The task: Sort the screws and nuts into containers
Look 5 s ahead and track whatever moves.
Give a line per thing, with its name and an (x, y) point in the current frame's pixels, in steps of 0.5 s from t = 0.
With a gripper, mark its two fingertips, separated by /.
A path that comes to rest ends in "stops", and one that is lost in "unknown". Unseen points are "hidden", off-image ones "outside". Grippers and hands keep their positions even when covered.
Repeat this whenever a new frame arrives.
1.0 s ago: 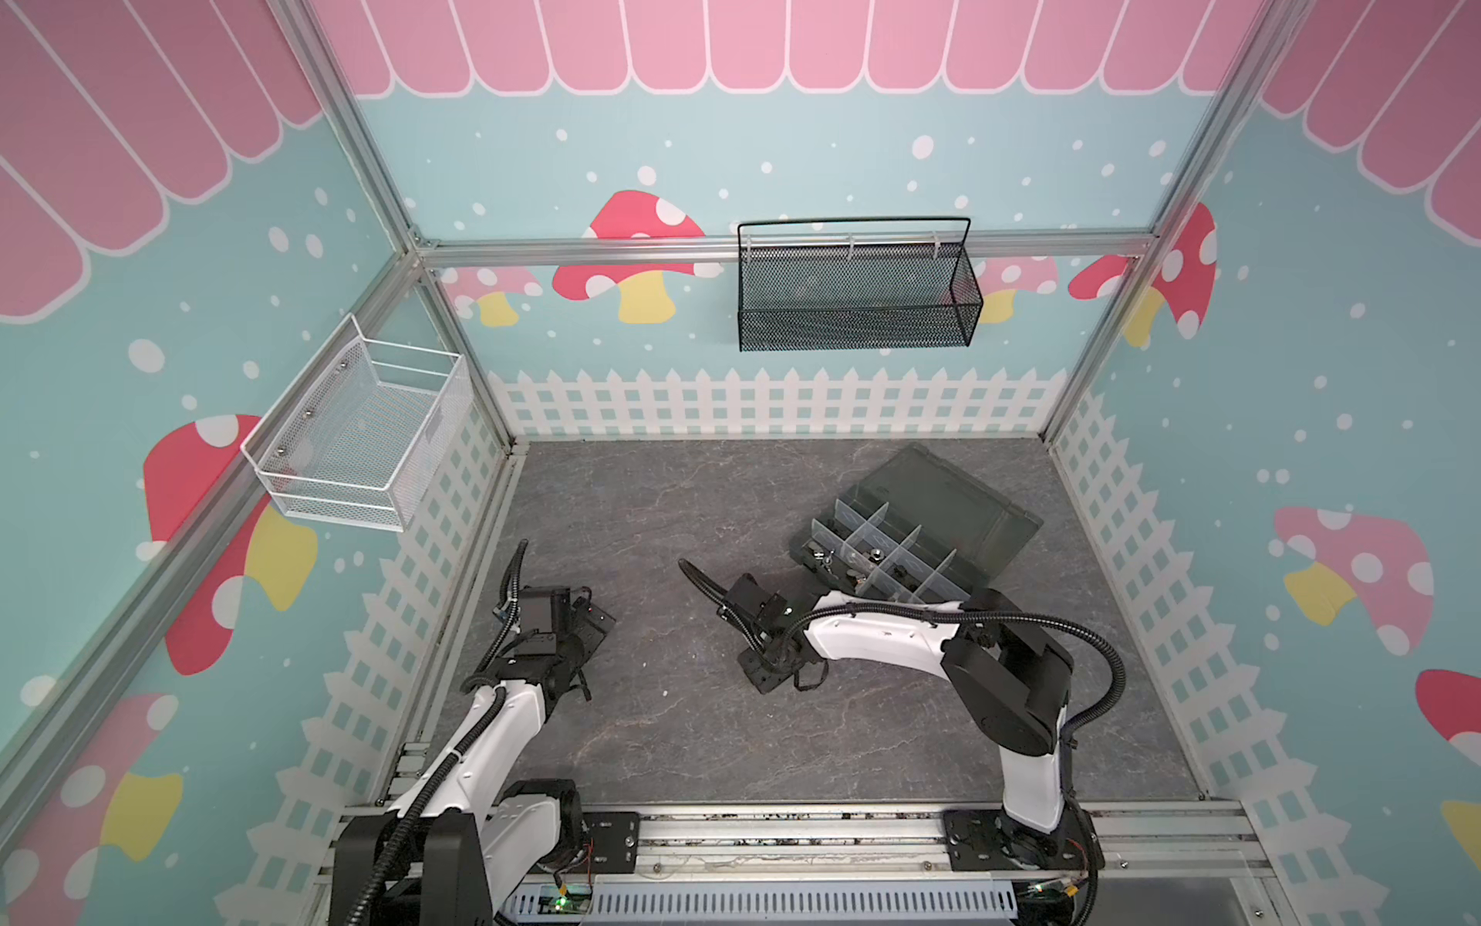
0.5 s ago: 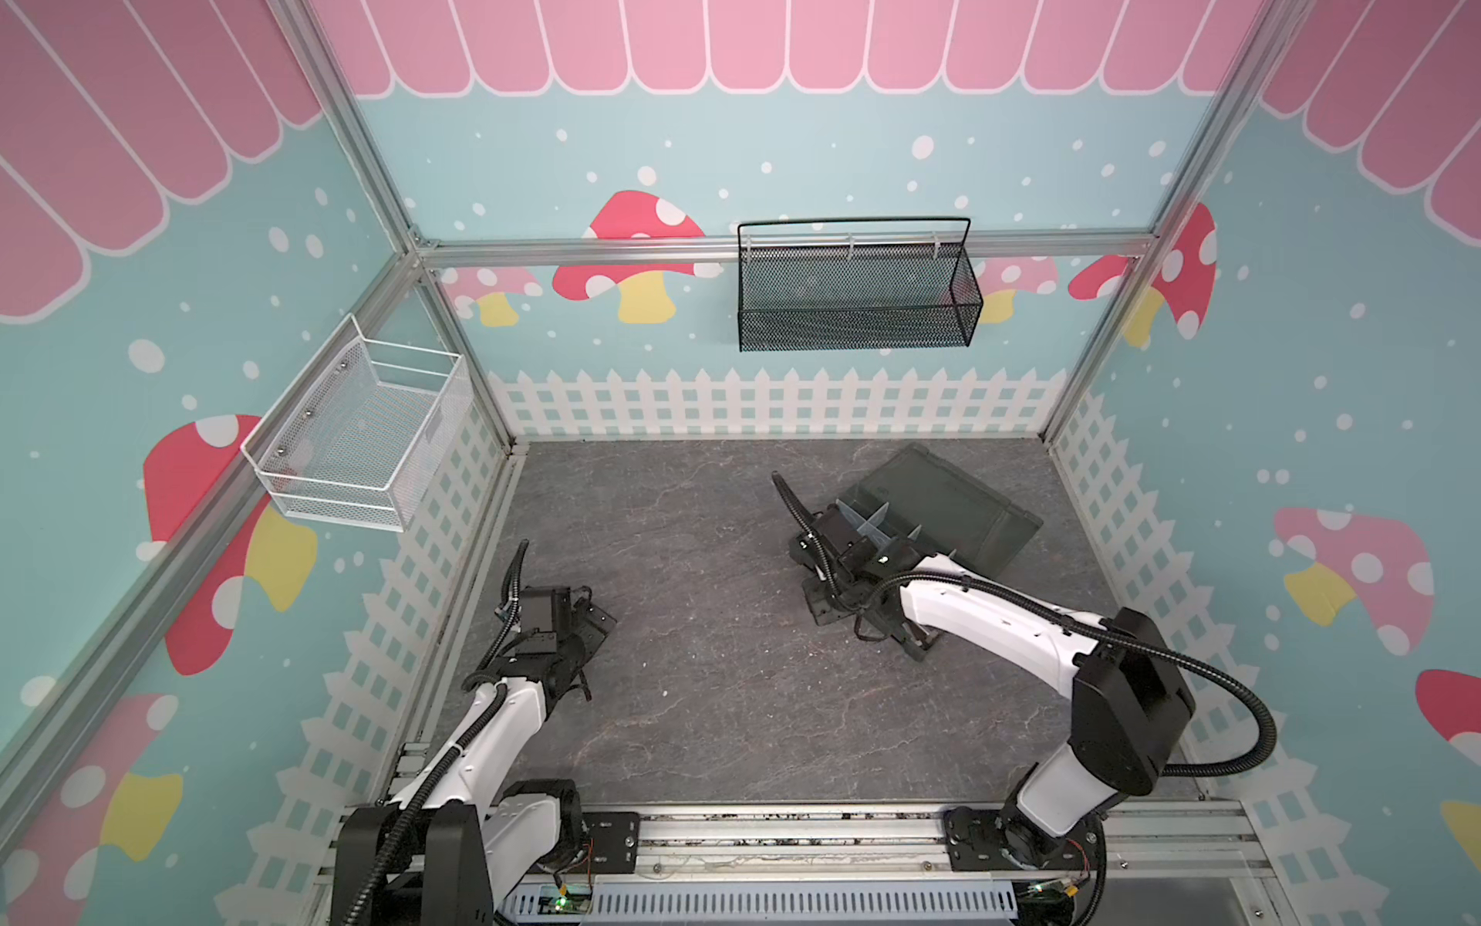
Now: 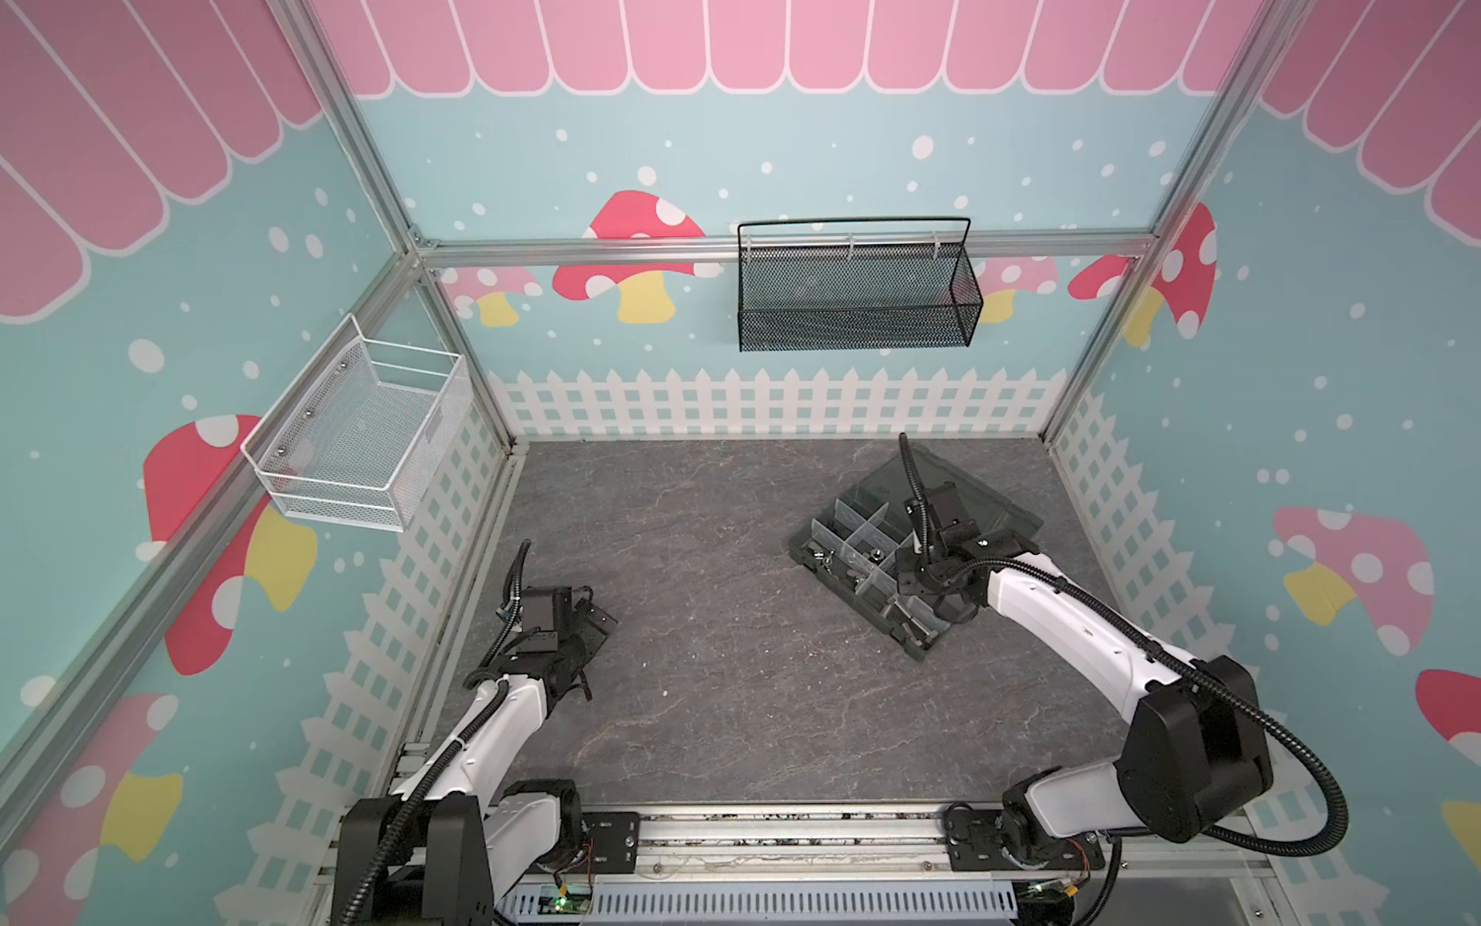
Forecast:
robot's left gripper: (565, 663)/(601, 616) (565, 661)/(601, 614) (564, 660)/(601, 613) (552, 647)/(592, 602) (515, 636)/(558, 594) (515, 643)/(558, 601) (512, 629)/(560, 592) (514, 615)/(571, 588) (535, 592)/(593, 576) (558, 571)/(612, 560) (573, 545)/(626, 543)
robot's right gripper: (909, 573)/(919, 572) (910, 569)/(919, 570) (894, 568)/(916, 569) (911, 543)/(949, 547) (950, 543)/(1010, 558) (984, 565)/(1047, 587) (993, 583)/(1058, 603) (1009, 601)/(1073, 626) (1014, 596)/(1078, 619) (1002, 583)/(1064, 601) (975, 575)/(1034, 581)

